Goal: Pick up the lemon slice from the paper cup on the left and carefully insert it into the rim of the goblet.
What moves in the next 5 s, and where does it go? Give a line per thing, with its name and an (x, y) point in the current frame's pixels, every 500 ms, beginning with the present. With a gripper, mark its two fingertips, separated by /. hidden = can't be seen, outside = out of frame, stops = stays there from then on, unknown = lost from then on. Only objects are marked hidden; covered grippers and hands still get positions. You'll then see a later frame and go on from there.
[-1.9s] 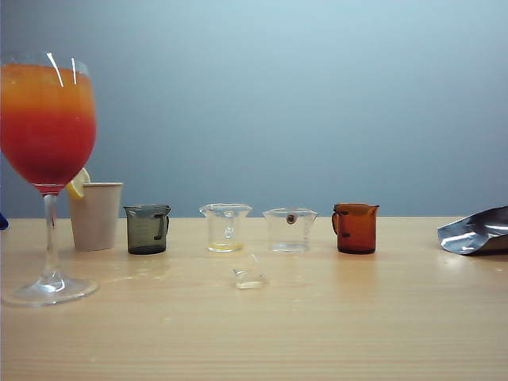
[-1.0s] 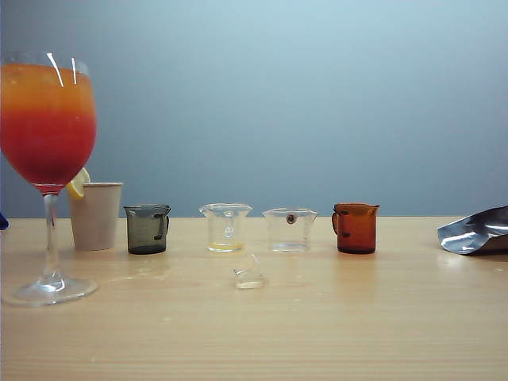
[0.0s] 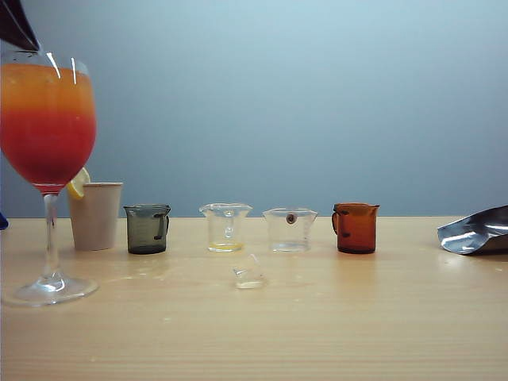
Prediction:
lemon slice: (77, 182) (77, 182) (77, 182) (77, 182) (77, 182) (77, 179) (80, 153) (60, 68) (26, 18) (1, 0) (11, 4)
robot's left gripper: (35, 52)/(37, 51) (74, 128)/(76, 127) (47, 144)/(85, 133) (46, 168)/(90, 158) (58, 165)/(83, 159) (63, 174)/(77, 171) (74, 151)/(76, 150) (61, 71)/(64, 70) outside outside outside

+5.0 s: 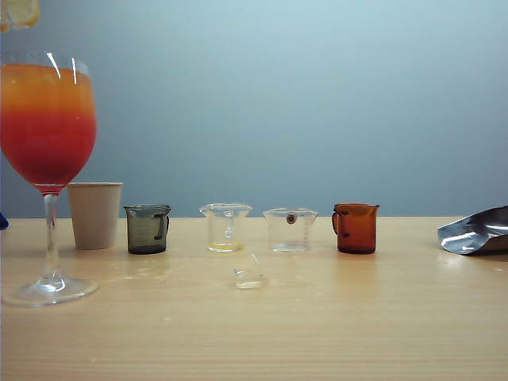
lemon slice: (12, 4) (9, 13) (13, 25) (10, 35) (2, 38) (3, 39) (6, 41) (9, 47) (9, 50) (10, 51) (13, 53)
robot's left gripper: outside outside outside (6, 14)/(7, 11) outside outside outside outside/(1, 25) (0, 34)/(1, 32) (1, 34)/(2, 32) outside/(5, 27)

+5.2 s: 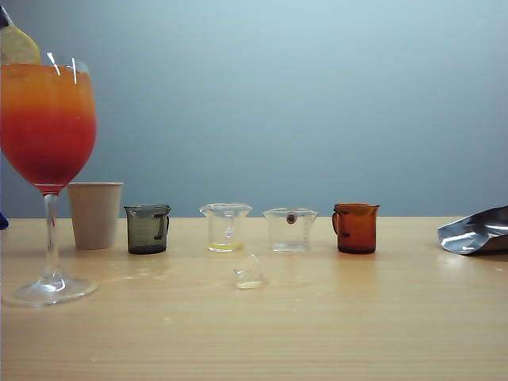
robot's left gripper: (0, 36)/(6, 26) outside/(10, 12) outside outside outside outside outside outside outside outside outside
robot's right gripper: outside outside outside outside outside outside outside (386, 45)/(386, 45) (388, 120)/(388, 120) (411, 220)/(411, 220) (432, 214)/(432, 214)

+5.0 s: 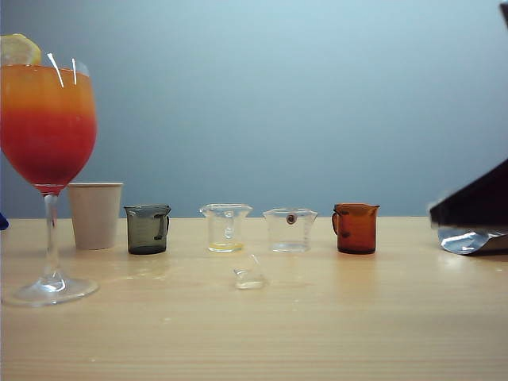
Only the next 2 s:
robot's right gripper: (431, 217)/(431, 217) (460, 192)/(460, 192) (474, 181)/(474, 181) outside outside

